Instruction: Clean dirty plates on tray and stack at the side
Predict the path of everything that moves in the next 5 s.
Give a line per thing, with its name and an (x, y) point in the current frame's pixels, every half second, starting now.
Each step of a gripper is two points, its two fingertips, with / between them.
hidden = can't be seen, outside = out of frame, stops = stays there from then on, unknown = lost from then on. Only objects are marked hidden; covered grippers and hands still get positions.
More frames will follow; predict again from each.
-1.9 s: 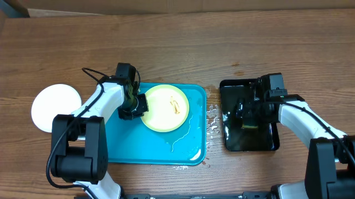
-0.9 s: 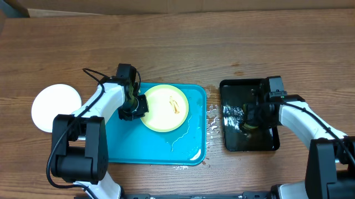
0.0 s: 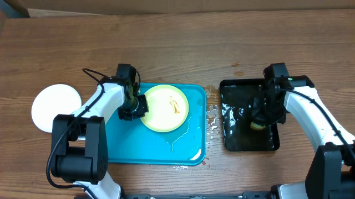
green and yellow sponge: (258, 117) (255, 114) (251, 112) (223, 109) (189, 106) (182, 105) (182, 104) (182, 104) (180, 101) (175, 97) (171, 93)
robot's left gripper: (140, 116)/(143, 115) (141, 116)/(143, 115) (142, 116)/(143, 115) (142, 115)/(144, 115) (147, 116)/(149, 116) stops
robot's right gripper: (258, 121)/(258, 121) (258, 118)/(258, 118) (253, 118)/(253, 118) (211, 96)/(211, 96) (186, 103)/(186, 102) (188, 103)/(189, 103) (183, 104)/(193, 98) (187, 104)/(189, 103) (187, 104)/(188, 104) (180, 110)/(181, 110) (170, 99)/(170, 99)

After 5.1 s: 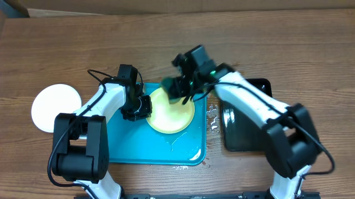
yellow plate: (170, 110) (170, 110) (170, 112) (170, 113) (171, 112) (172, 111) (168, 107) (166, 101) (164, 97) (161, 95) (161, 92)
green and yellow sponge: (171, 90) (179, 98) (179, 109) (194, 109) (222, 102) (240, 107) (246, 112) (247, 113) (246, 113) (246, 113) (249, 113)
robot's left gripper: (147, 116)/(150, 116) (147, 116)/(150, 116) (147, 117)/(150, 116) (147, 117)/(150, 116) (149, 116)/(149, 116) (150, 116)/(150, 116) (138, 110)/(138, 110) (148, 102)/(148, 102) (147, 95)/(148, 95) stops
robot's right gripper: (172, 91)/(172, 91) (182, 100)/(182, 100) (181, 111)/(182, 111) (170, 117)/(171, 117) (216, 100)/(216, 100) (246, 111)/(246, 111) (244, 115)/(251, 115) (236, 116)/(261, 117) (241, 117)/(257, 117) (247, 116)/(249, 116) (235, 105)/(257, 106)

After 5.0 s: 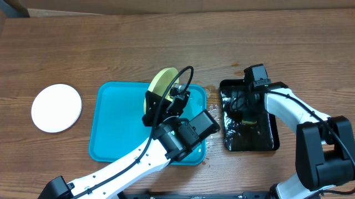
yellow plate: (161, 92) (148, 90) (79, 96) (54, 106) stops
robot's left gripper: (147, 93)/(147, 93) (128, 94)/(128, 94) (54, 112)/(54, 112) (36, 129)/(36, 128) (33, 129)/(41, 105) (94, 108)/(106, 89) (112, 109)/(132, 97) stops
robot's right gripper: (235, 105)/(257, 106) (234, 106)/(258, 107) (234, 106)/(259, 107) (234, 106)/(259, 107) (234, 106)/(259, 107) (234, 106)/(259, 107) (232, 108)/(257, 108) (234, 124)/(259, 124) (249, 121)/(250, 121) (244, 124)/(255, 123) (235, 107)/(260, 107)

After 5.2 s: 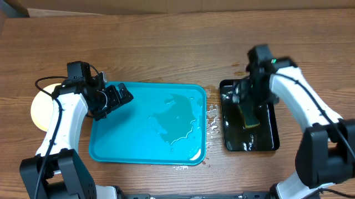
robot's right gripper: (237, 99)/(264, 99) (238, 65)/(267, 65) (238, 65)/(267, 65) (260, 56)/(296, 56) (308, 96)/(354, 93) (285, 106)/(324, 99) (265, 110)/(297, 103) (253, 113)/(281, 107) (248, 117)/(278, 110) stops

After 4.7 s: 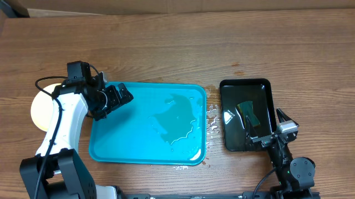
robot's left gripper: (111, 110)/(132, 97) (111, 110)/(132, 97) (114, 104)/(136, 93) (108, 96)/(136, 95) (96, 134)/(129, 139) (89, 110)/(123, 116) (78, 110)/(110, 109) (96, 119)/(123, 114) (99, 118)/(128, 116) stops

